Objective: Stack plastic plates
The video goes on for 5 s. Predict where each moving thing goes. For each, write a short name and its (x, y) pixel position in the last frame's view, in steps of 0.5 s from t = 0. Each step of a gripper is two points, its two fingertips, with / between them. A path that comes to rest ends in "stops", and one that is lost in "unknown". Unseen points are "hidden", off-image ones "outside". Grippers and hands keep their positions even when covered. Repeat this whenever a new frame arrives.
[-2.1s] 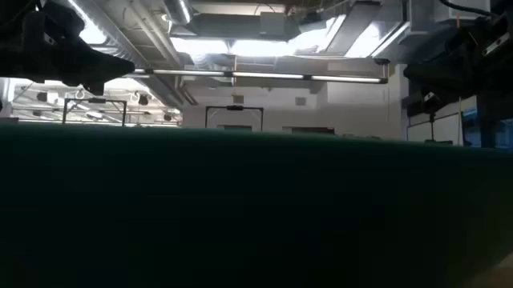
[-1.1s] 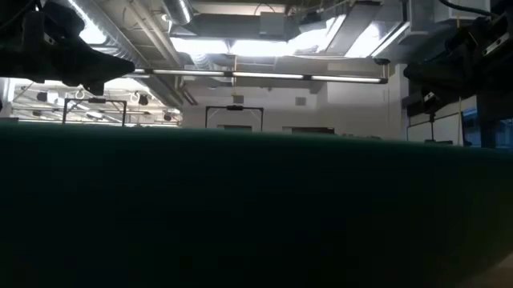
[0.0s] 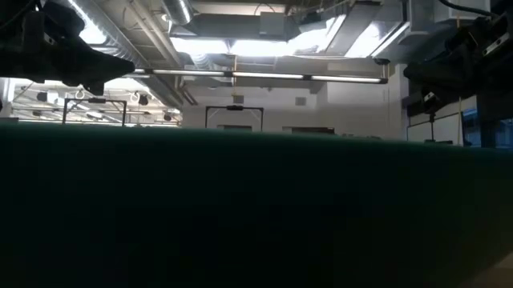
dark green deep plate: (236, 212) (236, 212) (236, 212) (236, 212) (236, 212) (236, 212) (236, 212) (236, 212) (233, 176) (246, 121) (315, 116)
left gripper: (134, 64)/(134, 69) (134, 64)/(134, 69) (133, 42)/(133, 48) (138, 18)/(138, 25) (144, 10)/(145, 16) (146, 13)/(147, 20) stops
right gripper: (405, 70)/(405, 74) (405, 70)/(405, 74) (404, 61)/(404, 66) (389, 54)/(390, 59) (358, 40)/(359, 46) (322, 34)/(323, 41) (308, 108)/(314, 125) (304, 140)/(329, 163) (309, 160)/(327, 176) (315, 168)/(322, 177) (316, 164)/(320, 170)

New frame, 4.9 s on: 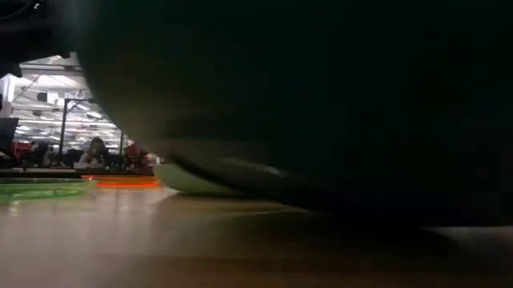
dark green deep plate: (317, 92) (309, 210) (281, 84) (262, 114) (242, 144) (235, 166) (235, 172) stops
right gripper: (317, 164)/(321, 170) (314, 164)/(318, 170) (309, 100)/(312, 106) (292, 117)/(294, 122) (275, 133)/(276, 138) (266, 142)/(271, 147) (281, 127)/(287, 132) (340, 123)/(344, 127) (417, 132)/(421, 135) (491, 136)/(503, 141) outside

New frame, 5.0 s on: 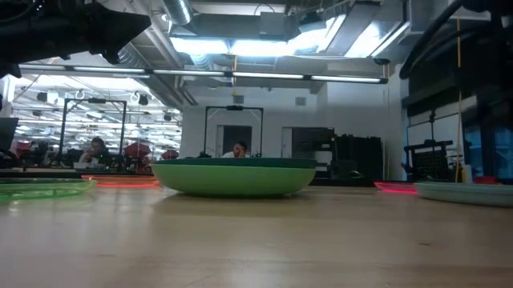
opaque pink plate: hidden hidden hidden (501, 195) (383, 126) (288, 92) (245, 102) (234, 139) (233, 150) (236, 166) hidden
right gripper: outside outside outside (499, 184)/(503, 191) (398, 117)/(401, 123) (316, 102)/(321, 107) (277, 109)/(280, 114) (268, 141)/(271, 145) (267, 150)/(269, 154) (266, 150)/(273, 156) (277, 138)/(285, 144)

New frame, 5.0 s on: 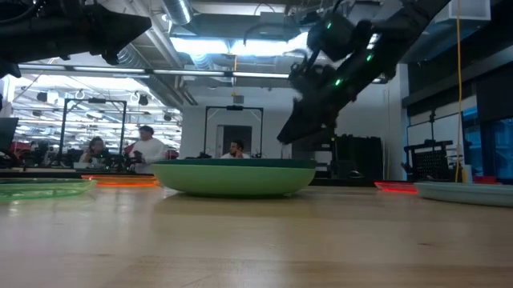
pale grey plate: (478, 194) (478, 194) (478, 194) (478, 194) (478, 194) (478, 194) (462, 193) (426, 178) (379, 140) (327, 113) (277, 108)
right gripper: (277, 138)/(285, 144) (328, 123)/(332, 127) (395, 139)/(408, 144) (439, 146)/(457, 153) (460, 168)/(473, 177) (467, 187)/(477, 199) (467, 192)/(475, 204) (451, 180)/(455, 188) (410, 142)/(413, 148) (359, 113)/(362, 119) (299, 103)/(302, 109)

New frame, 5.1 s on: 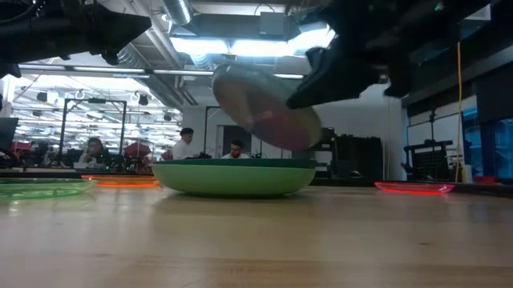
pale grey plate: (267, 108) (256, 137) (248, 157) hidden hidden hidden hidden hidden hidden hidden hidden
translucent pink plate: (414, 188) (414, 188) (414, 188) (414, 188) (414, 188) (414, 188) (414, 188) (411, 187) (396, 179) (369, 170) (342, 160)
right gripper: (287, 102)/(290, 107) (264, 138)/(268, 143) (263, 141)/(269, 150) (293, 102)/(299, 106) (357, 128)/(362, 132) (379, 157)/(381, 162) (381, 173)/(380, 178) (382, 185)/(378, 190) (380, 185)/(378, 190) (356, 167)/(356, 172) (332, 149)/(334, 153)

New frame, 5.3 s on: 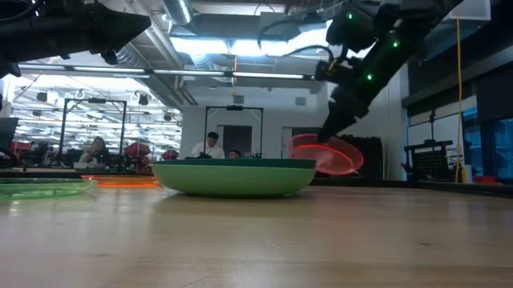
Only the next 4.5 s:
translucent pink plate: (325, 154) (290, 127) (264, 113) (254, 122) (255, 134) (257, 146) (252, 158) hidden hidden hidden
left gripper: (149, 18)/(151, 25) (149, 18)/(151, 25) (149, 18)/(151, 25) (149, 18)/(151, 25) (149, 18)/(151, 25) (149, 18)/(151, 25) (149, 16)/(150, 22) (154, 28)/(155, 34) (155, 62)/(154, 67) (143, 111)/(140, 115)
right gripper: (317, 138)/(321, 142) (294, 108)/(297, 112) (274, 93)/(277, 98) (265, 103)/(267, 108) (268, 116)/(271, 121) (270, 133)/(273, 137) (266, 146)/(271, 152) (285, 116)/(290, 122) (314, 71)/(317, 76) (333, 42)/(334, 48)

